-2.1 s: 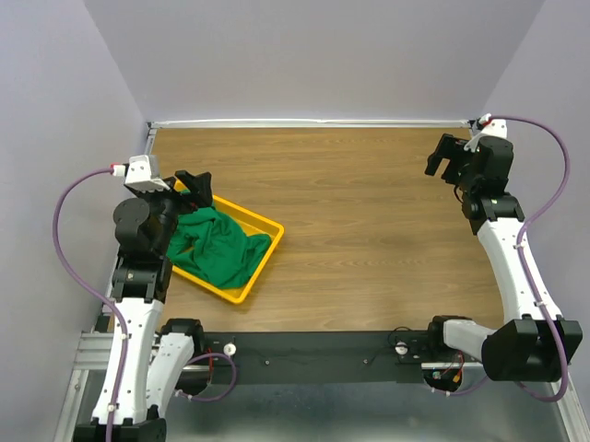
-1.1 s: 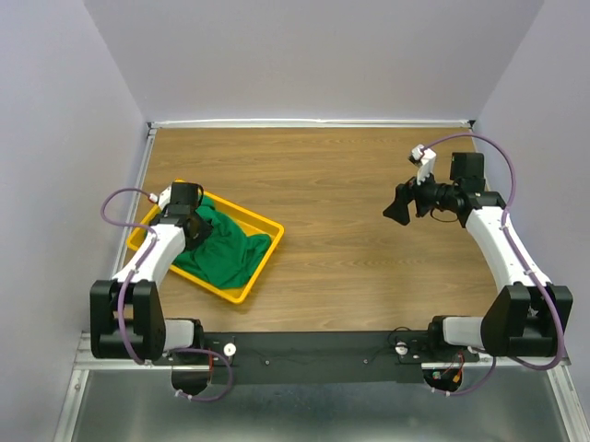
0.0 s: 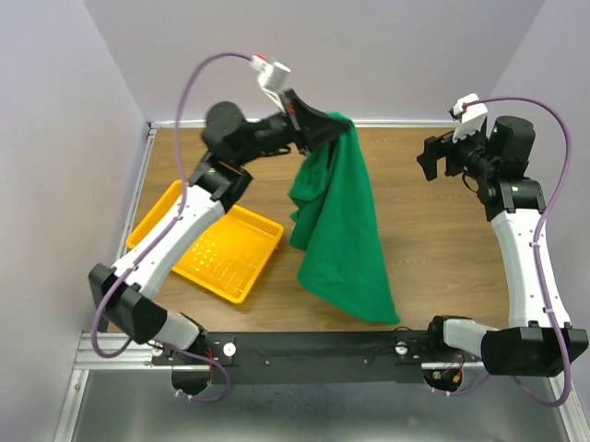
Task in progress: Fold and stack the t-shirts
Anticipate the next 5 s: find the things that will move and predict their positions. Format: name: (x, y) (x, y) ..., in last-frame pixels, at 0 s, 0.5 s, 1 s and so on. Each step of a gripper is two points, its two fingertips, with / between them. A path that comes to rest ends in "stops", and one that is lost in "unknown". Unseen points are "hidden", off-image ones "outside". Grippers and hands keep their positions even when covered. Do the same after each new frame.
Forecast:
green t-shirt: (343, 229) (348, 233) (342, 236) (342, 236) (342, 236) (342, 236) (342, 236) (342, 236) (343, 236) (348, 232) (358, 191)
yellow plastic tray: (206, 240) (206, 240) (206, 240) (207, 237) (202, 210) (185, 165) (170, 154) (165, 157) stops
robot's left gripper: (348, 121)/(348, 121) (320, 151)/(347, 158) (253, 173)/(279, 170) (231, 216)/(249, 197) (236, 207)/(237, 206) (227, 182)/(228, 182) (199, 165)/(207, 167) (196, 136)/(224, 139) (296, 242)/(313, 243) (316, 225)/(316, 225) (300, 127)/(300, 127)
robot's right gripper: (419, 157)/(450, 142) (403, 188)/(426, 169) (365, 254)/(373, 231) (355, 258)/(364, 237) (358, 260)/(369, 239) (358, 259)/(369, 237) (358, 257)/(370, 236) (361, 252)/(378, 233) (367, 256)/(387, 241) (375, 247)/(377, 246) (411, 142)/(411, 142)

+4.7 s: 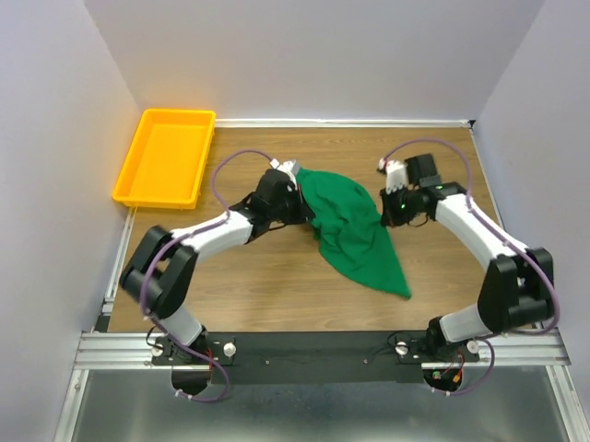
green t-shirt: (352, 229) (363, 166) (357, 148) (338, 153) (323, 95) (343, 166) (357, 213) (367, 245) (373, 264) (361, 272) (313, 266)
robot's left gripper: (314, 213)/(314, 213) (280, 94)/(280, 94) (267, 81)/(267, 81) (249, 79)/(249, 79) outside (271, 133)/(271, 133) (271, 245)/(288, 251) (324, 160)/(341, 163) (313, 177)/(330, 181) (271, 210)/(271, 210) (240, 207)/(262, 204)
robot's right gripper: (382, 222)/(382, 222) (431, 94)/(431, 94) (447, 86)/(447, 86) (434, 99)/(434, 99) (417, 26)/(417, 26) (429, 137)/(429, 137) (408, 244)/(430, 222) (397, 221)/(420, 215) (396, 205)/(411, 208) (399, 202)/(415, 204) (397, 220)/(414, 218)

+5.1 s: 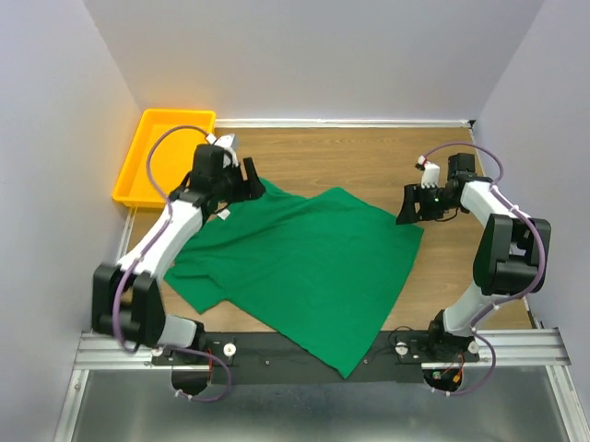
green t-shirt: (303, 264) (303, 264) (303, 264) (316, 271) (316, 277) (316, 277) (316, 277) (316, 277) (312, 276) (302, 256) (297, 248)
robot's left gripper: (243, 192)/(264, 189) (252, 174)/(269, 172) (263, 183)/(263, 183) (271, 254)/(273, 254) (253, 218)/(273, 214) (249, 253)/(260, 250) (251, 254)/(259, 253) (256, 248)/(256, 248) (256, 239)/(256, 239) (225, 130)/(249, 123) (198, 144)/(228, 140)
robot's right gripper: (397, 222)/(413, 220) (394, 226)/(410, 224) (393, 223)/(410, 221) (396, 211)/(414, 206) (388, 222)/(404, 217) (387, 235)/(404, 230) (388, 235)/(404, 231) (388, 235)/(404, 231) (391, 234)/(409, 229) (398, 223)/(419, 216) (407, 235)/(429, 233)

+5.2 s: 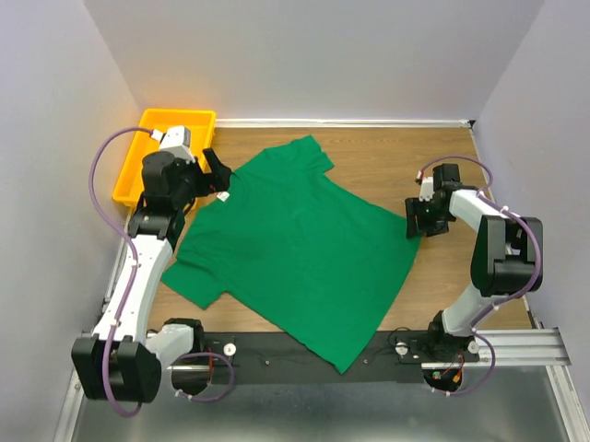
green t-shirt: (297, 248) (350, 223) (393, 204) (390, 208) (376, 225) (360, 243) (360, 243) (359, 257) (358, 269) stops
robot's left gripper: (199, 172)/(228, 169) (197, 175)/(226, 172) (234, 212)/(257, 209) (309, 232)/(329, 229) (287, 272)/(287, 272) (260, 244)/(279, 239) (259, 201)/(274, 197) (261, 209)/(261, 209) (248, 251)/(249, 250) (257, 170)/(265, 169) (265, 184)/(272, 184)
robot's right gripper: (407, 236)/(426, 235) (443, 193)/(443, 193) (417, 218)/(440, 210) (392, 239)/(409, 229) (392, 234)/(410, 224) (397, 210)/(417, 204) (423, 204)/(450, 207) (447, 216)/(461, 219) (458, 259)/(465, 259) (421, 204)/(440, 205) (417, 190)/(434, 194)

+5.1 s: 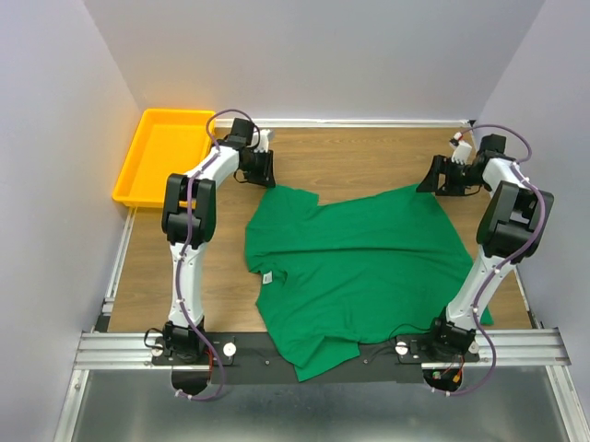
green t-shirt: (358, 271) (358, 271) (358, 271) (358, 271) (358, 271) (358, 258) (348, 214) (315, 98) (341, 162) (347, 241) (352, 235)
robot's left gripper: (268, 185)/(274, 186) (274, 188)/(274, 188) (271, 188)/(271, 188) (271, 188)/(271, 188) (271, 188)/(271, 188) (270, 187)/(270, 187) (257, 108)/(257, 108) (58, 4)/(58, 4) (145, 11)/(145, 11) (261, 137)/(261, 137) (272, 133)/(272, 133)
robot's right gripper: (417, 190)/(434, 194) (418, 178)/(434, 184) (413, 182)/(419, 184) (417, 181)/(426, 184) (420, 184)/(424, 186) (420, 192)/(420, 192) (461, 108)/(461, 108) outside outside (447, 175)/(447, 175) (436, 162)/(436, 162)

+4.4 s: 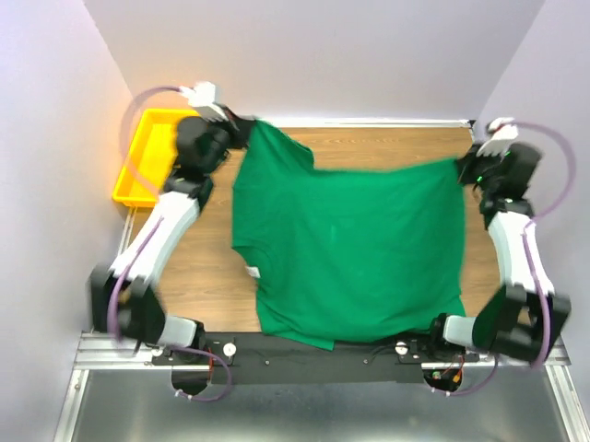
green t-shirt: (347, 242) (351, 236) (356, 229) (357, 232) (358, 236) (359, 241) (360, 245) (361, 247) stops
robot's left gripper: (254, 120)/(254, 120) (272, 139)/(272, 139) (268, 132)/(268, 132) (269, 140)/(269, 140) (268, 162)/(268, 162) (266, 170)/(266, 170) (265, 184)/(265, 184) (266, 192)/(266, 192) (271, 201)/(271, 201) (278, 216)/(278, 216) (284, 227)/(284, 227)
robot's right gripper: (456, 161)/(456, 161) (436, 162)/(436, 162) (443, 157)/(443, 157) (450, 161)/(450, 161) (450, 165)/(450, 165) (451, 171)/(451, 171) (451, 173)/(451, 173) (451, 178)/(451, 178) (451, 182)/(451, 182) (451, 186)/(466, 189) (450, 190)/(467, 194)

